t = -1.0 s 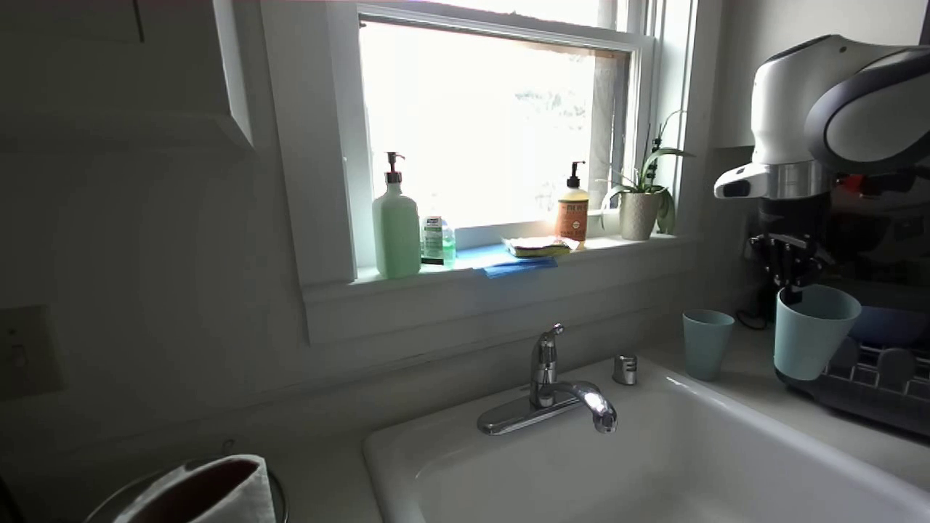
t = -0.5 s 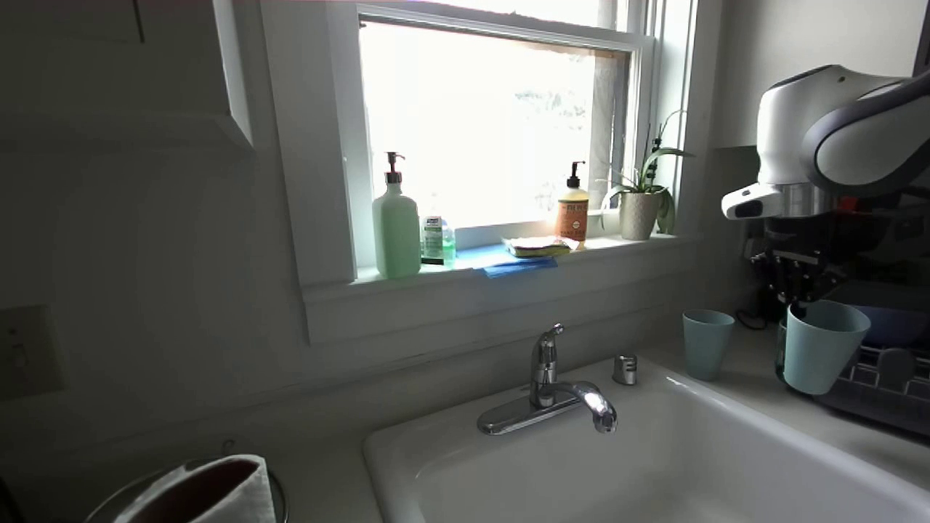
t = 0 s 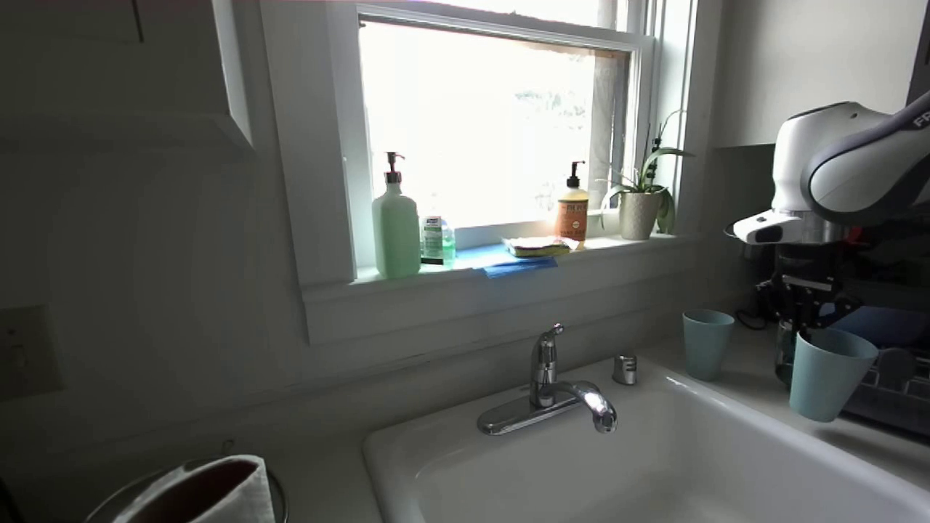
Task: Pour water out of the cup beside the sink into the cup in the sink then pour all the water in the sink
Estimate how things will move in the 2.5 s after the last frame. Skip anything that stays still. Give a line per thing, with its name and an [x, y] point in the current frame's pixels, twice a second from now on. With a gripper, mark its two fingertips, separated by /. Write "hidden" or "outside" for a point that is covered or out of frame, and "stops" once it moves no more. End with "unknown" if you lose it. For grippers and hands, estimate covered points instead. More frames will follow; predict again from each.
light blue plastic cup: [830, 373] [837, 383] [844, 392] stops
gripper: [800, 344]/[803, 345] [809, 359]/[812, 360] [804, 343]/[836, 350] [791, 304]/[856, 315] [774, 276]/[844, 287] [752, 261]/[822, 275]

